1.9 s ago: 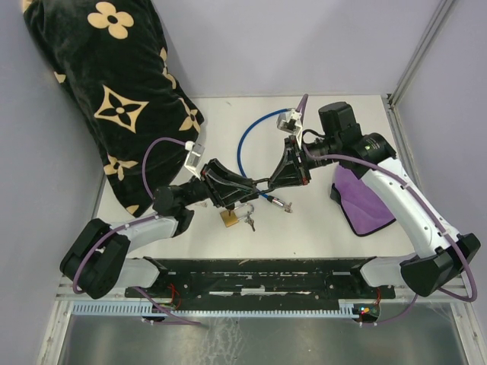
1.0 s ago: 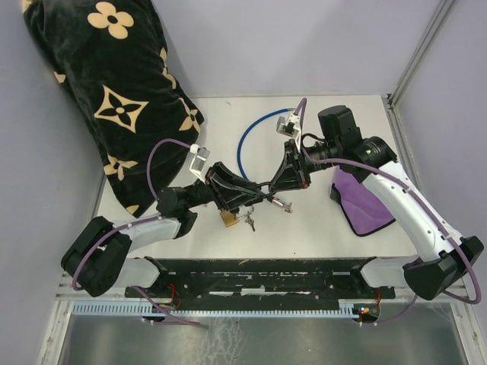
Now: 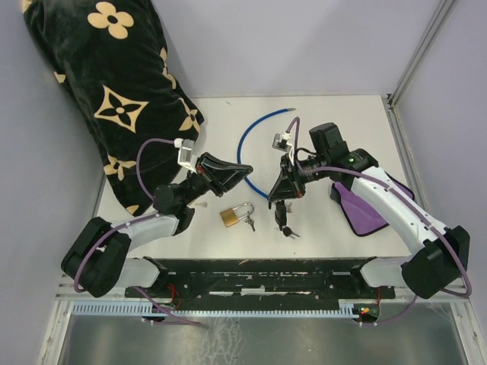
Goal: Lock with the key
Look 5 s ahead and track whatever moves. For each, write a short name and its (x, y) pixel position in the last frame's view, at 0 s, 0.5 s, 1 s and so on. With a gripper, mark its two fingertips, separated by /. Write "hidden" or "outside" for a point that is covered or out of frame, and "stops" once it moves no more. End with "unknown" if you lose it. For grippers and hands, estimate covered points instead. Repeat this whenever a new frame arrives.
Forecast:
black padlock: (280, 211) (287, 211) (285, 214) (283, 216) (278, 219) (271, 222) (271, 222) (270, 221) (268, 221) (266, 220) (262, 218)
black-headed keys: (288, 232) (294, 234) (283, 231) (279, 230) (275, 234) (269, 239) (273, 239) (276, 238) (278, 238) (278, 237) (273, 234)
robot's left gripper: (252, 168)/(252, 168) (245, 190)/(251, 210) (264, 207)/(271, 232) (279, 209)/(281, 227) (280, 219)/(281, 226) (270, 221)/(272, 228) (270, 220)/(272, 226) (271, 221)/(273, 227) (271, 220)/(274, 226) (266, 220)/(268, 226) (259, 219)/(261, 225)
robot's right gripper: (269, 197)/(269, 196) (276, 206)/(276, 205) (280, 218)/(279, 217) (278, 226)/(277, 225) (278, 224)/(277, 223) (275, 218)/(274, 217) (273, 216)/(273, 215) (275, 218)/(275, 217) (277, 217)/(277, 216) (268, 219)/(268, 218) (260, 216)/(260, 215)

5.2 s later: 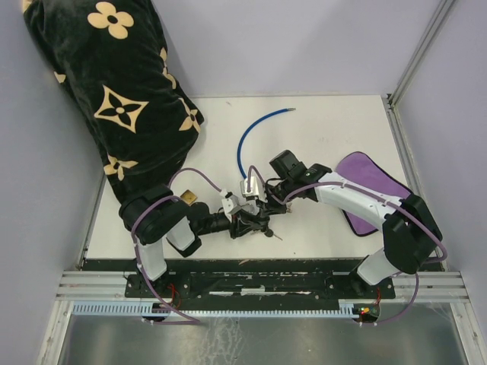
black padlock: (261, 217) (258, 223) (258, 225) (258, 225) (257, 226) (262, 223) (271, 217) (275, 207) (275, 196) (270, 193) (267, 190)
black-headed keys: (270, 233) (254, 240) (252, 242) (252, 243) (250, 243) (252, 241) (260, 234) (266, 222) (263, 210) (255, 202) (249, 196)
robot's left gripper: (257, 217)/(259, 223) (255, 218)/(257, 224) (256, 220)/(257, 226) (255, 220)/(257, 226) (253, 213)/(257, 225) (253, 209)/(258, 224) (253, 196)/(257, 205) (262, 185)/(262, 181) (253, 194)/(252, 183) (232, 173)/(240, 183) (253, 175)/(260, 200)
robot's right gripper: (262, 215)/(262, 214) (273, 222)/(273, 221) (274, 225)/(274, 224) (273, 223)/(273, 222) (269, 224)/(269, 223) (278, 221)/(278, 221) (279, 205)/(278, 205) (281, 188)/(280, 187) (287, 183)/(287, 182) (283, 180)/(283, 179) (282, 182)/(282, 181)

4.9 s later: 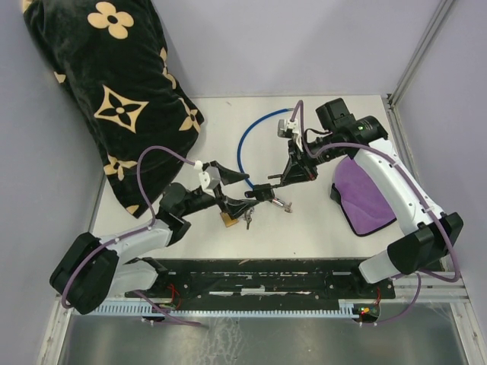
black padlock: (266, 190) (267, 191) (266, 193) (266, 192) (267, 187) (270, 183) (270, 181) (272, 185) (272, 196) (272, 206) (270, 211)
black-headed keys: (249, 195) (250, 197) hidden hidden (244, 198) (248, 191) (250, 191) (250, 196) (257, 210) (264, 224) (261, 229)
robot's left gripper: (249, 176)/(258, 199) (270, 186)/(271, 203) (273, 191)/(273, 199) (269, 194)/(269, 199) (272, 183)/(270, 185) (276, 177)/(274, 175) (276, 175)/(275, 173) (271, 175)/(272, 181) (257, 191)/(264, 210) (270, 203)/(273, 221) (275, 211)/(276, 216)
robot's right gripper: (281, 181)/(281, 180) (282, 184)/(282, 183) (282, 187)/(282, 181) (300, 199)/(287, 169) (296, 197)/(282, 172) (290, 184)/(282, 168) (285, 172)/(284, 170) (286, 183)/(285, 181) (284, 199)/(284, 197) (279, 205)/(279, 203) (278, 207)/(277, 205)

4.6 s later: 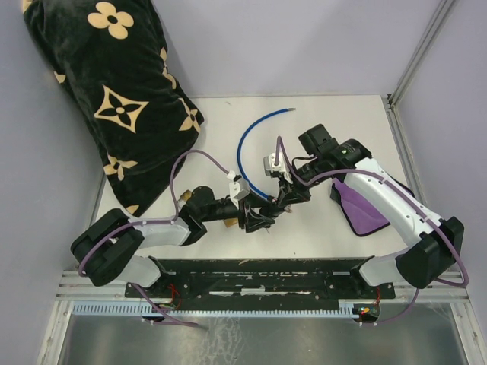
black padlock: (272, 208) (269, 212) (267, 216) (267, 216) (266, 218) (262, 222) stops
black-headed keys: (265, 227) (260, 230) (256, 232) (255, 232) (254, 234) hidden hidden hidden hidden hidden hidden
robot's left gripper: (272, 205)/(275, 221) (276, 211)/(277, 217) (268, 218)/(270, 224) (268, 218)/(270, 224) (267, 218)/(268, 225) (265, 224)/(267, 230) (265, 224)/(267, 230) (263, 226)/(264, 232) (266, 224)/(267, 230) stops
robot's right gripper: (278, 204)/(278, 202) (278, 207)/(277, 205) (283, 211)/(280, 194) (281, 212)/(279, 205) (278, 212)/(278, 212) (275, 218)/(275, 218) (274, 220)/(274, 220) (272, 224)/(272, 224) (274, 220)/(274, 220) stops

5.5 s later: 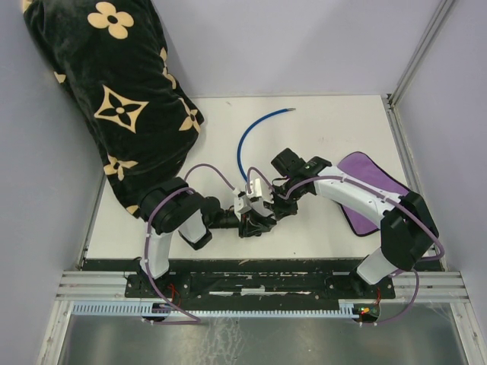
robot's right gripper: (275, 219)/(275, 219) (277, 223)/(277, 223) (274, 217)/(274, 217) (260, 209)/(260, 209) (260, 213)/(260, 213) (261, 216)/(261, 216) stops

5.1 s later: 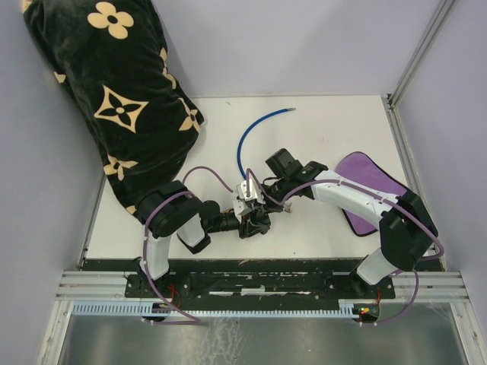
black padlock: (260, 217) (260, 217) (259, 220) (261, 228) (255, 226) (252, 223) (251, 221) (250, 219) stops
robot's left gripper: (266, 220)/(268, 227) (265, 220)/(267, 226) (261, 218)/(263, 225) (261, 225)/(263, 233) (256, 223)/(257, 229) (252, 221)/(253, 228) (253, 222)/(254, 229) (253, 218)/(255, 227) (247, 212)/(253, 225) (252, 218)/(254, 225) (253, 218)/(255, 226)
robot's right gripper: (259, 217)/(259, 217) (259, 217)/(259, 217) (266, 220)/(266, 220) (284, 232)/(284, 232) (276, 226)/(276, 226) (268, 220)/(268, 220) (265, 218)/(265, 218) (262, 214)/(262, 214) (260, 215)/(260, 215) stops

